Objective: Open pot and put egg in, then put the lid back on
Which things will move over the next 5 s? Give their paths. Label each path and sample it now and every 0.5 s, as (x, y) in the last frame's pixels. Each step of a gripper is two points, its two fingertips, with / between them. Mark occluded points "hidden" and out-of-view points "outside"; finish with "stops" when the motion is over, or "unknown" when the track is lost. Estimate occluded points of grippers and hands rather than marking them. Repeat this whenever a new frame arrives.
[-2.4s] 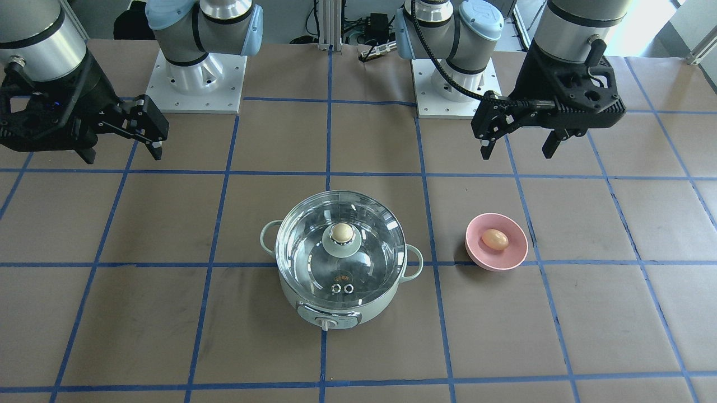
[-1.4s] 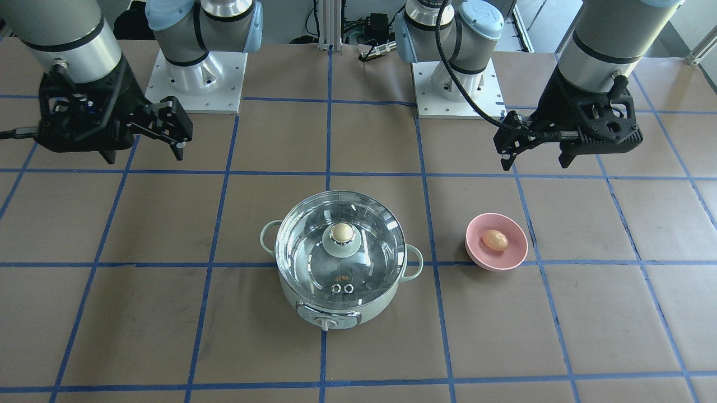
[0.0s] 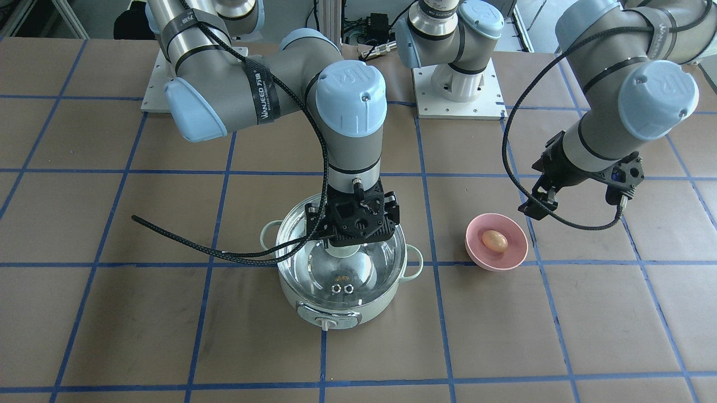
glass pot lid with knob: (341, 246) (341, 246) (342, 247) (343, 248) (343, 248) (341, 243) (260, 227) (186, 214) (151, 216) stops
robot's left gripper: (535, 172)/(524, 210) (526, 196)/(518, 235) (528, 213)/(523, 251) (515, 215)/(508, 253) (508, 216)/(498, 252) (505, 214)/(493, 249) (504, 218)/(494, 247) (501, 220)/(491, 247) (502, 228)/(490, 254) stops
robot's right gripper: (377, 241)/(328, 247) (371, 245)/(323, 250) (365, 246)/(320, 251) (362, 245)/(324, 249) (364, 242)/(337, 247) (356, 231)/(329, 235) (289, 204)/(258, 208) (198, 204)/(164, 208) (164, 206)/(129, 210) stops

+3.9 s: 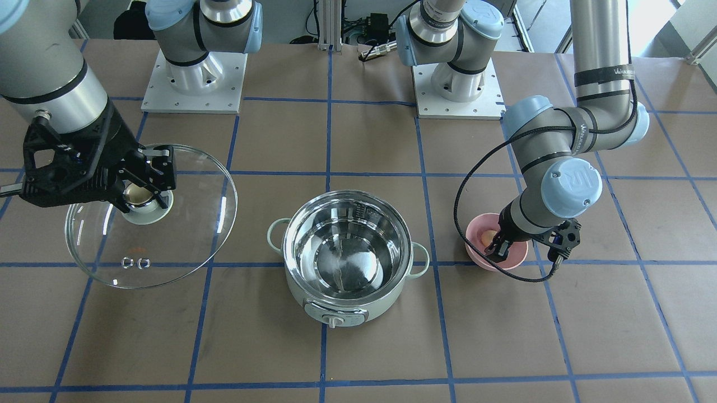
robot's left gripper: (502, 227)/(490, 253) (499, 229)/(487, 254) (501, 228)/(488, 253) (498, 229)/(485, 253) (496, 229)/(483, 253) (497, 232)/(488, 251) (496, 234)/(488, 250) (496, 234)/(489, 250) (506, 224)/(498, 240) (505, 199)/(499, 218) (426, 192)/(421, 213)

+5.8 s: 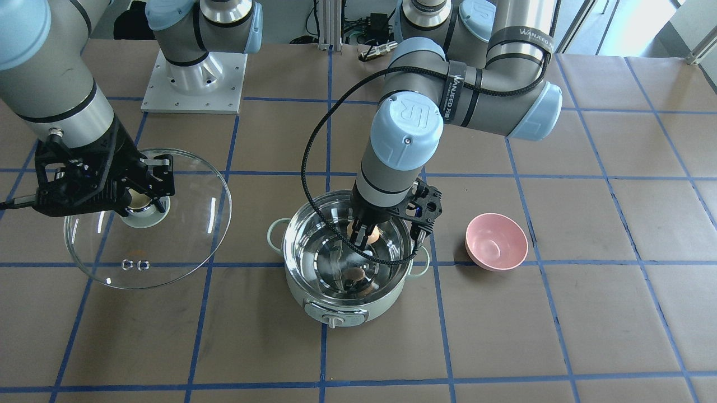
glass pot lid with knob: (148, 218) (151, 216) (153, 215) (154, 214) (155, 214) (156, 215) (158, 216) (161, 216) (163, 215) (166, 215) (176, 215)
brown egg: (367, 233) (360, 244) (356, 250) (355, 252) (354, 253) (354, 253) (354, 253) (353, 251) stops
robot's left gripper: (364, 224)/(356, 245) (361, 234)/(354, 254) (350, 243)/(343, 263) (348, 244)/(341, 264) (349, 244)/(342, 263) (351, 243)/(344, 262) (351, 242)/(344, 264) (354, 233)/(341, 271) (353, 228)/(340, 267) (356, 216)/(341, 255) (395, 190)/(376, 226)
robot's right gripper: (162, 209)/(128, 214) (165, 209)/(131, 213) (167, 208)/(134, 212) (168, 207)/(135, 211) (169, 206)/(136, 211) (170, 208)/(137, 212) (172, 209)/(139, 213) (176, 207)/(143, 212) (178, 208)/(145, 213) (180, 207)/(147, 212) (189, 207)/(156, 212)

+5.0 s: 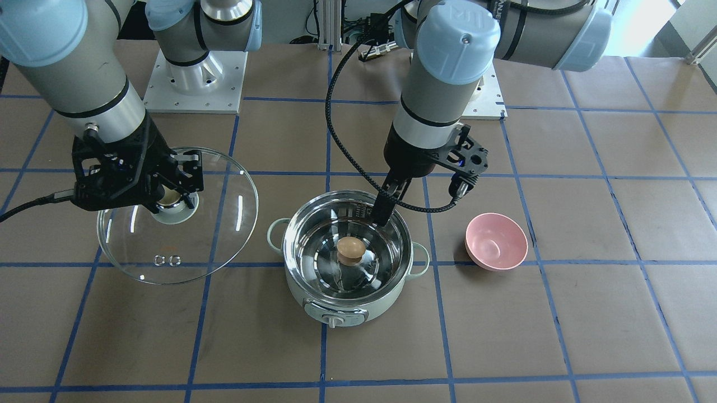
glass pot lid with knob: (177, 215) (256, 210) (301, 221) (346, 232) (347, 235) (349, 238) (349, 241) stops
robot's left gripper: (399, 188)/(379, 224) (505, 164)/(467, 193) (551, 152)/(499, 171) (550, 166)/(495, 172) (539, 173)/(484, 174) (533, 180)/(477, 179) (526, 178)/(470, 176) (515, 175)/(459, 172) (519, 175)/(463, 173) (516, 174)/(461, 173) (511, 174)/(456, 173)
robot's right gripper: (190, 207)/(158, 212) (270, 201)/(239, 206) (339, 211)/(312, 217) (362, 219)/(336, 227) (369, 225)/(344, 233) (368, 226)/(344, 234) (366, 230)/(341, 237) (366, 232)/(341, 239) stops

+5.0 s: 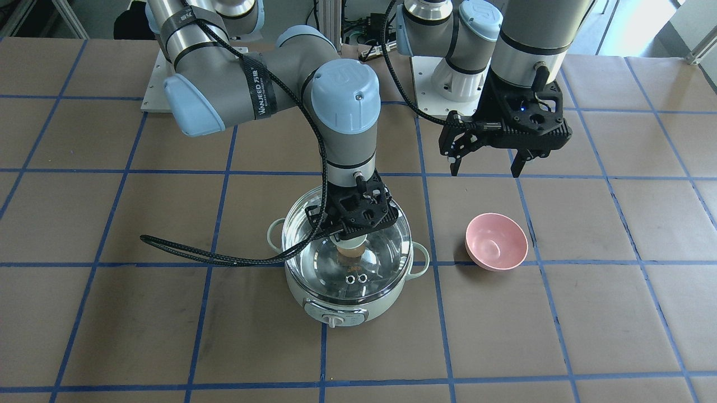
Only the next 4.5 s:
robot's right gripper: (362, 235)/(338, 242) (362, 236)/(338, 243) (365, 237)/(340, 245) (364, 238)/(340, 245) (364, 239)/(339, 246) (370, 239)/(341, 249) (364, 221)/(315, 235) (263, 192)/(205, 195) (204, 166)/(143, 162) (202, 164)/(141, 160)

